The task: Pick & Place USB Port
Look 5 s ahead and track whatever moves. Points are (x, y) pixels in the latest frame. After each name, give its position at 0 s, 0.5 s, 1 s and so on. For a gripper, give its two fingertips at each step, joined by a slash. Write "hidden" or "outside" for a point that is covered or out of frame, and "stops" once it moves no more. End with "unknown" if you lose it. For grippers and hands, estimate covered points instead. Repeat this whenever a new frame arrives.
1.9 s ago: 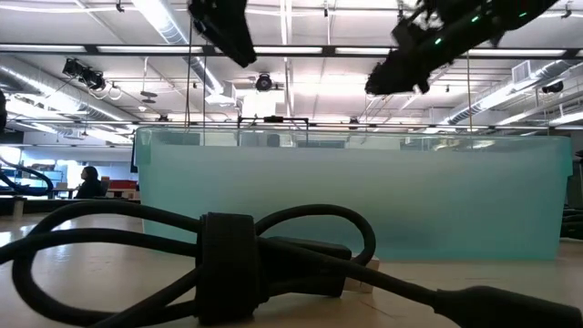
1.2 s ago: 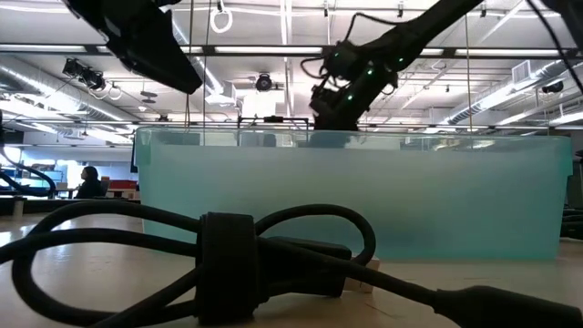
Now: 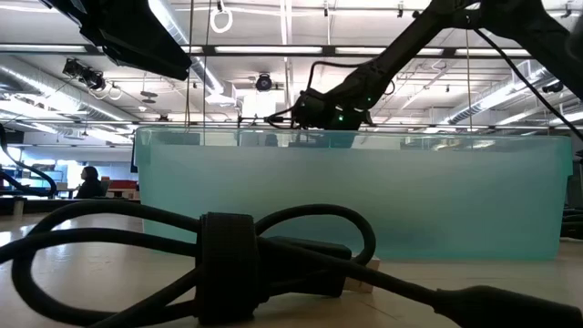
long black cable bundle: hidden hidden hidden hidden (313, 56) (344, 34) (379, 105) (414, 176) (442, 233) stops
robot's left gripper: (188, 77)/(190, 66) (187, 77)/(189, 66) (188, 77)/(190, 66) (189, 77)/(192, 68) (189, 77)/(193, 67) (189, 77)/(193, 67) (189, 77)/(193, 67) (196, 101)/(209, 103) (182, 158)/(196, 155) (199, 176)/(215, 172) (205, 202)/(221, 201)
robot's right gripper: (303, 208)/(309, 205) (307, 208)/(307, 208) (297, 174)/(297, 174) (313, 116)/(313, 116) (351, 46)/(351, 46) (381, 26)/(381, 26) (372, 74)/(367, 84) (322, 76)/(320, 88) (324, 37)/(323, 51) (333, 34)/(329, 48) (336, 37)/(332, 51)

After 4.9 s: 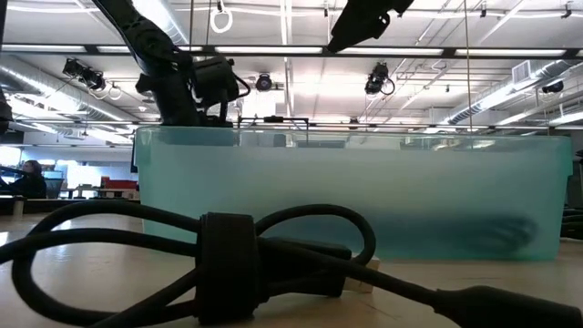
small black looped cable: hidden hidden hidden hidden (262, 122) (290, 146) hidden hidden hidden hidden hidden
robot's left gripper: (207, 198)/(223, 196) (217, 202)/(219, 202) (214, 194)/(214, 194) (206, 145)/(206, 145) (243, 98)/(243, 98) (274, 139)/(274, 139) (277, 156)/(280, 156) (278, 141)/(286, 136) (283, 104)/(289, 93) (292, 45)/(297, 21) (284, 33)/(288, 5)
robot's right gripper: (335, 37)/(332, 50) (336, 37)/(332, 51) (337, 39)/(333, 52) (339, 45)/(336, 56) (357, 60)/(358, 63) (364, 52)/(366, 58) (389, 72)/(393, 69) (409, 80)/(415, 73) (443, 111)/(453, 110) (426, 147)/(437, 147) (423, 187)/(433, 186)

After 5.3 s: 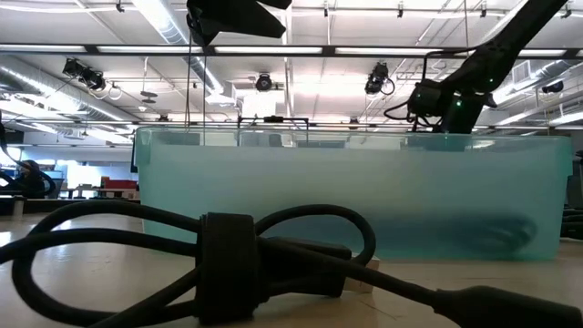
green braided cable bundle: hidden hidden hidden hidden hidden (383, 108) (383, 80) (384, 125) (387, 189) (429, 215) (428, 217)
robot's left gripper: (284, 33)/(289, 5) (282, 30)/(286, 1) (281, 29)/outside (281, 29)/(284, 1) (281, 30)/(285, 3) (281, 34)/(288, 11) (281, 34)/(289, 17) stops
robot's right gripper: (420, 195)/(430, 193) (429, 208)/(439, 205) (436, 213)/(444, 209) (442, 212)/(442, 212) (414, 174)/(414, 174) (402, 112)/(402, 112) (413, 69)/(413, 69) (423, 77)/(423, 77) (413, 75)/(407, 86) (443, 82)/(440, 91) (512, 141)/(513, 139)

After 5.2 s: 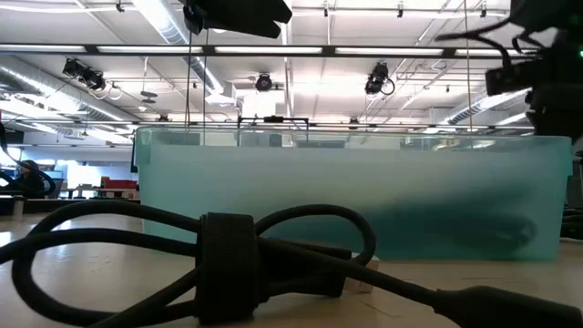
green braided cable bundle: hidden hidden hidden hidden (466, 128) (437, 99) (408, 74) (412, 97) (421, 134) (430, 171) (435, 193)
robot's left gripper: (280, 33)/(290, 19) (280, 33)/(290, 19) (280, 33)/(290, 19) (280, 33)/(290, 19) (280, 33)/(290, 19) (281, 38)/(292, 26) (286, 49)/(298, 40) (287, 49)/(298, 40) (286, 50)/(297, 41) (289, 48)/(300, 37) (292, 48)/(301, 34)
robot's right gripper: (534, 173)/(534, 169) (547, 209)/(548, 201) (549, 227)/(552, 219) (554, 232)/(554, 232) (508, 158)/(509, 158) (432, 51)/(431, 54) (425, 91)/(424, 94) (416, 77)/(405, 102) (392, 86)/(399, 94) (397, 137)/(409, 135) (398, 180)/(409, 175)

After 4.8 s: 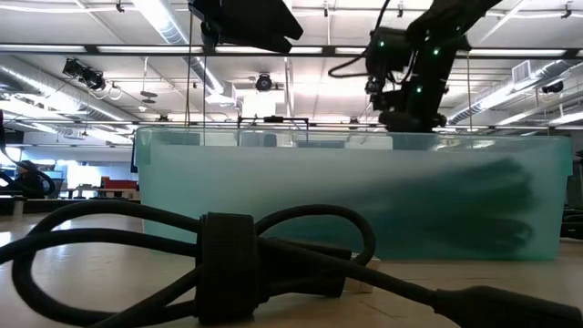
small black strapped cable: hidden hidden hidden hidden (395, 97) (376, 83) (350, 97) hidden hidden hidden hidden
robot's left gripper: (291, 49)/(301, 35) (290, 47)/(299, 32) (290, 47)/(299, 32) (290, 47)/(299, 32) (290, 48)/(299, 32) (290, 49)/(299, 36) (290, 49)/(300, 35) (290, 50)/(299, 36) (265, 19)/outside (175, 19)/outside (177, 102)/(170, 41)
robot's right gripper: (395, 167)/(406, 163) (406, 200)/(418, 195) (414, 219)/(425, 216) (429, 208)/(429, 207) (399, 120)/(399, 120) (384, 80)/(384, 80) (350, 112)/(350, 112) (341, 105)/(345, 110) (337, 107)/(343, 112) stops

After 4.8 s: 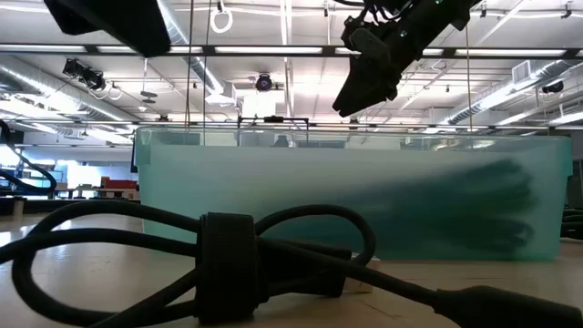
black USB adapter cable with velcro strap: (269, 269) (269, 269) (269, 269) (263, 268) (262, 236) (267, 159) (272, 82) (278, 141) (285, 200) (287, 223) (287, 223)
robot's left gripper: (156, 63)/outside (190, 156)/(189, 113) (174, 235)/(169, 218) (172, 265)/(165, 257) (103, 256)/(102, 256) outside (241, 70)/(241, 70) (272, 129)/(272, 129) (280, 157)/(281, 157) (284, 136)/(289, 133) (265, 70)/(266, 58)
robot's right gripper: (333, 108)/(340, 114) (334, 107)/(339, 113) (334, 108)/(339, 113) (334, 108)/(339, 113) (334, 108)/(339, 114) (335, 110)/(340, 115) (358, 88)/(359, 98) (431, 35)/(428, 49) (465, 77)/(462, 89) (516, 129)/(512, 139) (580, 147)/(575, 157)

